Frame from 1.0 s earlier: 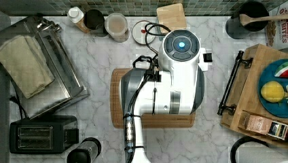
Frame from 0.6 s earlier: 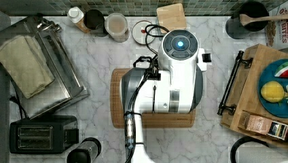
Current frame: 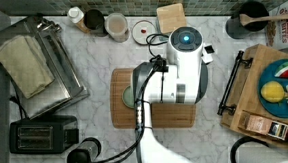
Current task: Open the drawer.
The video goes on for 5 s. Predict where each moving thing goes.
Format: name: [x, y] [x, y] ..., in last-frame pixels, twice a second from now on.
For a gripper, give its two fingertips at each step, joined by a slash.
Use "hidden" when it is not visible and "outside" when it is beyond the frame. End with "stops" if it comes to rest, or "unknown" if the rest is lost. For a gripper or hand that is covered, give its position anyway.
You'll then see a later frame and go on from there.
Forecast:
gripper: [190, 81]/[170, 72] [213, 80]/[194, 71] [241, 81]/[221, 70] [246, 83]/[227, 74] [244, 80]/[224, 71] [247, 75]/[227, 66] [243, 77]/[224, 68] [237, 86]/[219, 78] [233, 86]/[215, 80] [231, 90]/[214, 83] [230, 86]/[213, 79]

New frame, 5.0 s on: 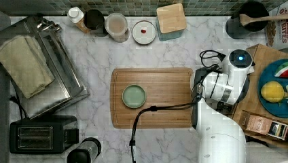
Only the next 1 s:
wooden drawer with black handle: [258, 93] [249, 89] [234, 84]
gripper: [230, 86]/[213, 79] [221, 82]/[205, 73] [207, 75]/[191, 66]

